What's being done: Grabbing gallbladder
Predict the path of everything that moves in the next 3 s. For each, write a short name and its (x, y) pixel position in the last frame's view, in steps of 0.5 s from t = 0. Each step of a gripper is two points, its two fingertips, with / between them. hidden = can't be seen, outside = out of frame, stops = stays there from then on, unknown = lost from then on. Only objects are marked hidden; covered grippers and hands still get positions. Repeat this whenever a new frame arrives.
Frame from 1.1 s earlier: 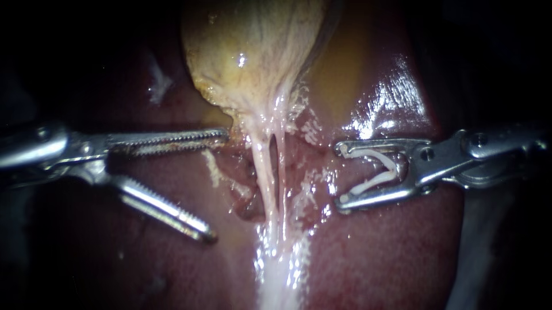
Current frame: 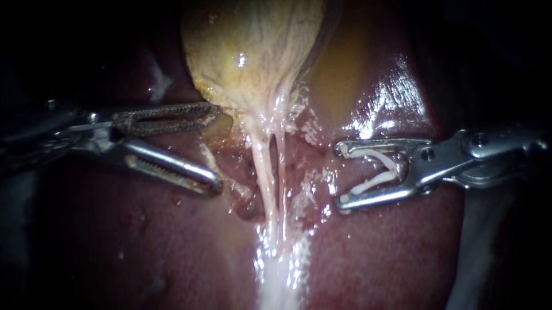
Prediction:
left gripper: (216, 109)/(219, 185) (233, 112)/(247, 168) (240, 115)/(255, 151) (237, 118)/(252, 144) (243, 122)/(249, 130) (229, 120)/(232, 123) (215, 106)/(217, 110)

